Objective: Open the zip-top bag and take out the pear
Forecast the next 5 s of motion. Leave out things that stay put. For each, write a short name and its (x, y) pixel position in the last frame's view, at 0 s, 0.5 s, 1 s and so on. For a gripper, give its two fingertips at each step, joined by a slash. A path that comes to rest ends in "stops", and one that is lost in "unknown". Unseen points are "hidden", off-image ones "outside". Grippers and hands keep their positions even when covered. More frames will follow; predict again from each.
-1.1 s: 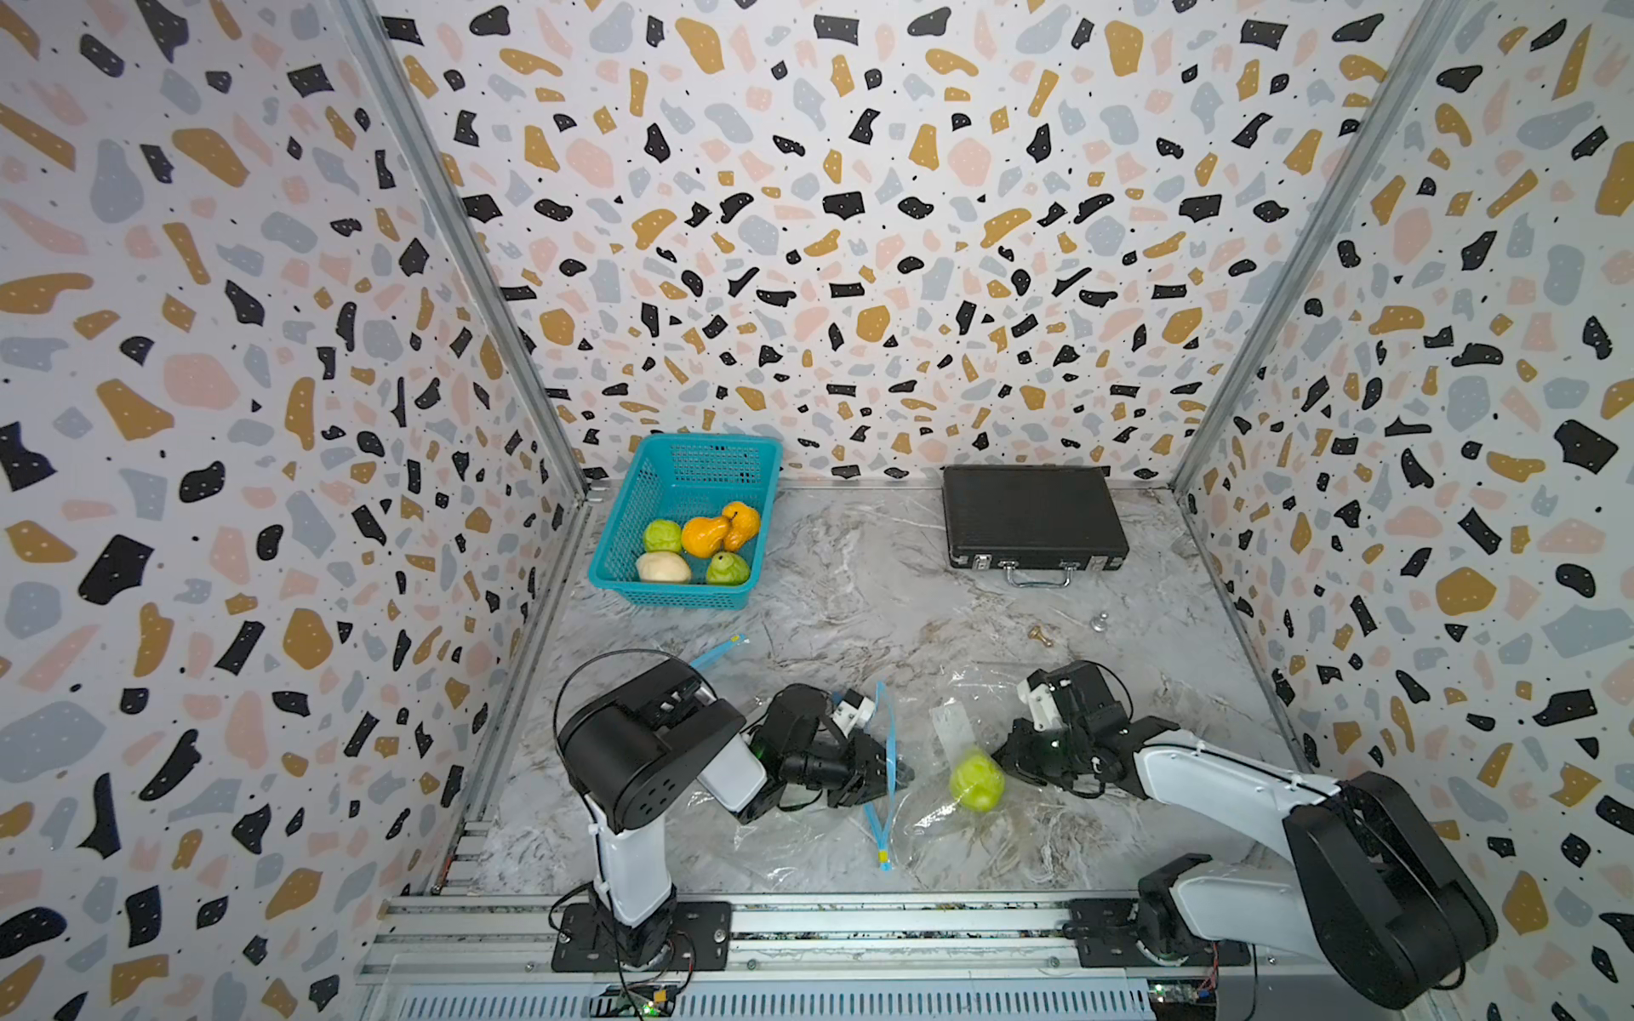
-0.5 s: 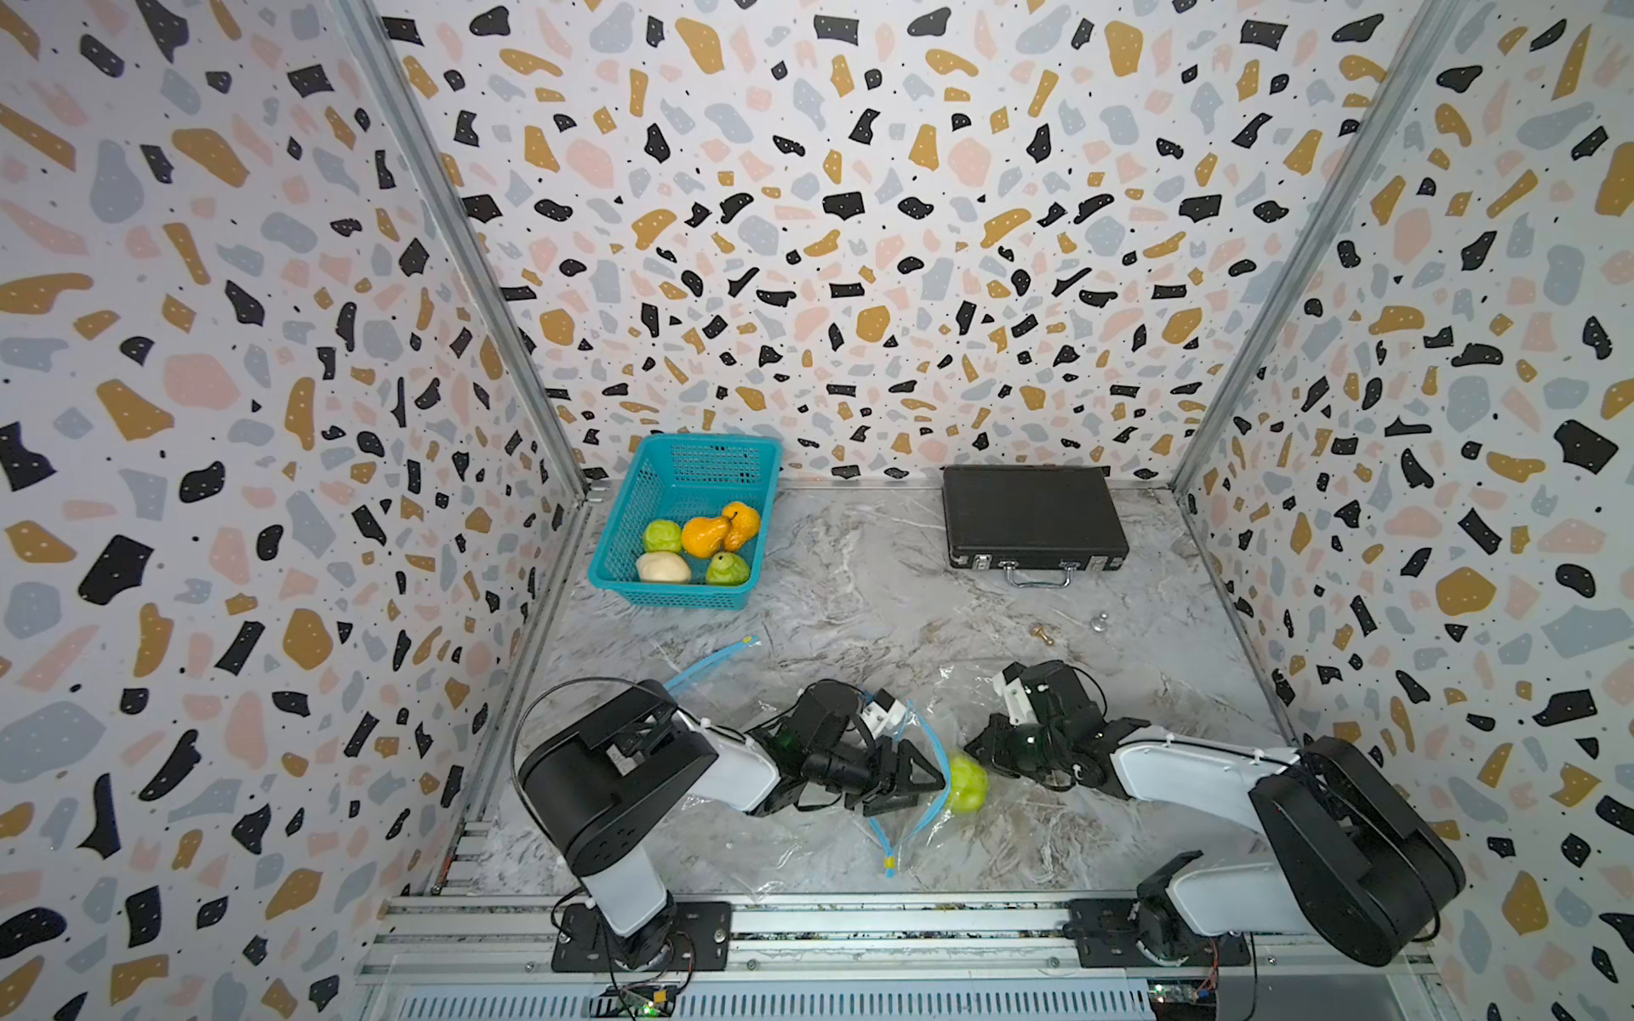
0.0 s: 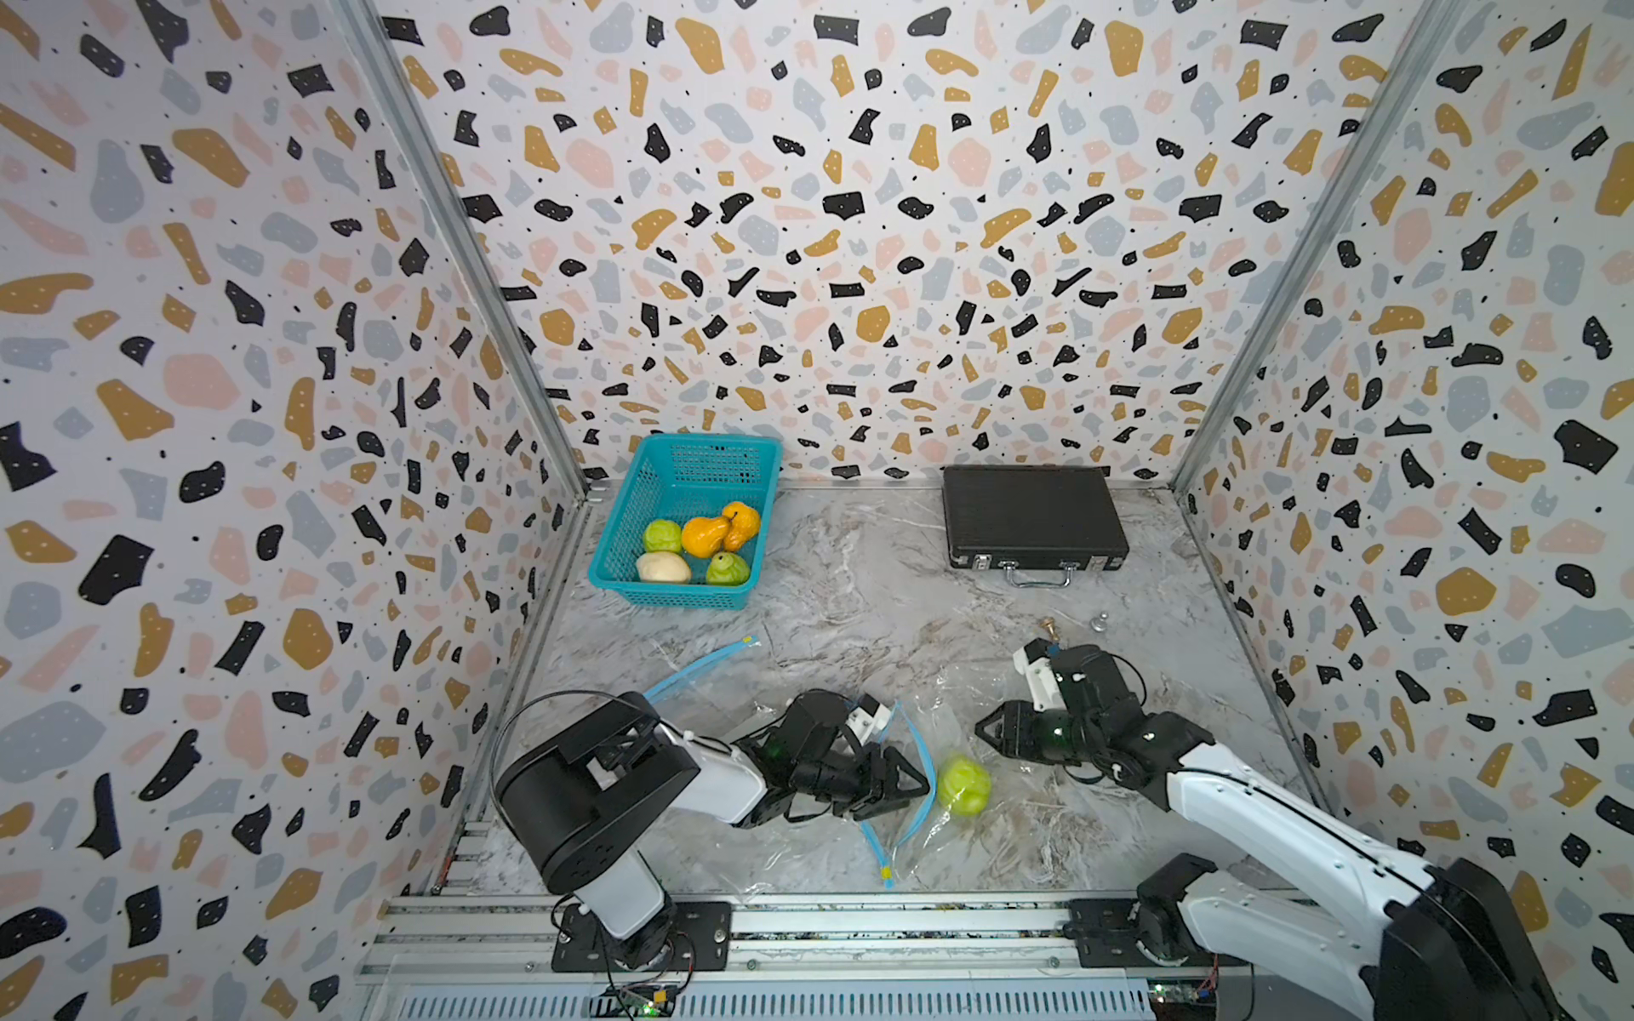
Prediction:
green pear: (963, 786) (963, 789) (968, 791) (974, 793) (967, 792) (949, 787) (935, 785) (926, 784) (921, 786) (917, 782) (912, 754)
robot's left gripper: (909, 802)/(931, 791) (905, 804)/(925, 795) (902, 805)/(922, 796) (900, 806)/(919, 797) (908, 799)/(924, 791) (906, 798)/(921, 790) (902, 795)/(927, 774) (899, 783)/(927, 762) (903, 790)/(926, 772) (902, 802)/(917, 788) (907, 755)/(927, 745)
robot's right gripper: (976, 730)/(994, 734) (930, 784)/(951, 780) (915, 777)/(937, 773) (913, 776)/(913, 776) (892, 755)/(892, 755) (871, 769)/(871, 769) (862, 767)/(862, 767) (829, 778)/(829, 778) (832, 771)/(832, 771) (838, 766)/(838, 766) (932, 728)/(932, 728)

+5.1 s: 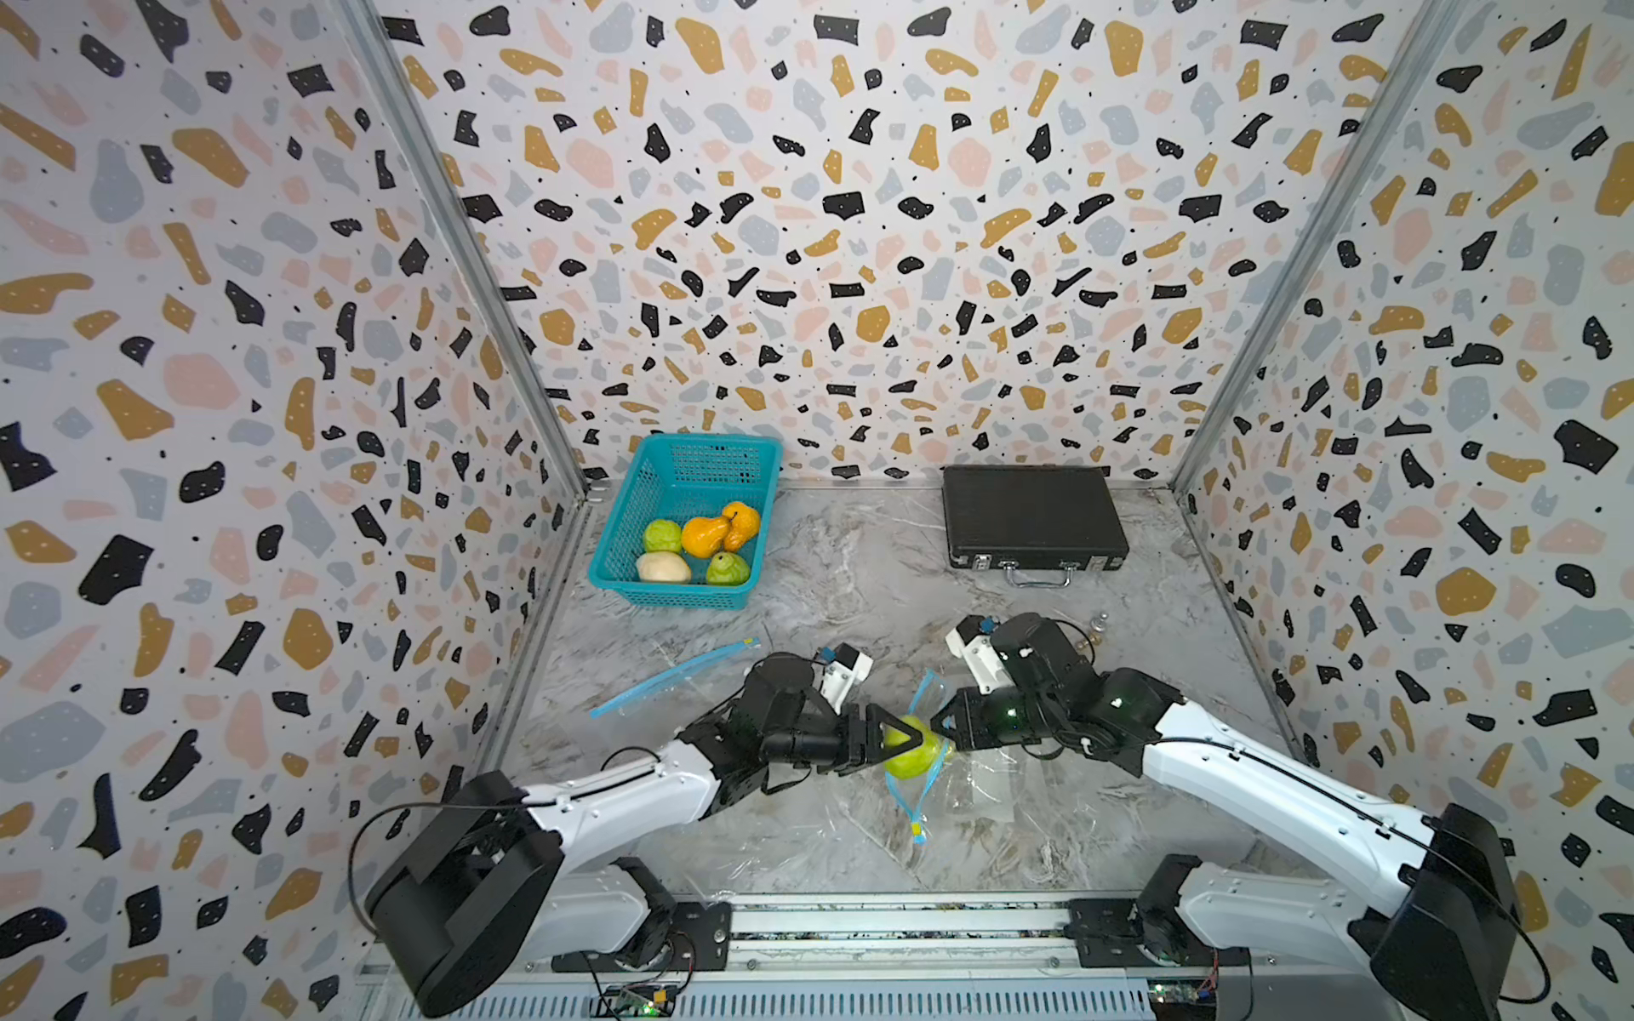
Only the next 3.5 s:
green pear: (911, 748) (817, 661) (674, 549) (702, 546) stops
orange pear-shaped fruit: (705, 536) (705, 536) (705, 536) (694, 495) (671, 498) stops
robot's left gripper: (896, 748)/(918, 739) (794, 662)/(820, 650) (656, 551)/(692, 516) (609, 485)/(655, 454) (644, 620)/(687, 590) (607, 690)/(664, 661) (628, 663)/(688, 649) (624, 645)/(686, 633)
robot's right gripper: (932, 726)/(932, 726) (944, 728)/(944, 728) (926, 729)/(926, 729) (886, 696)/(915, 692) (1035, 611)/(1097, 605) (1105, 664)/(1174, 674) (1100, 647)/(1164, 657) (1105, 633)/(1169, 645)

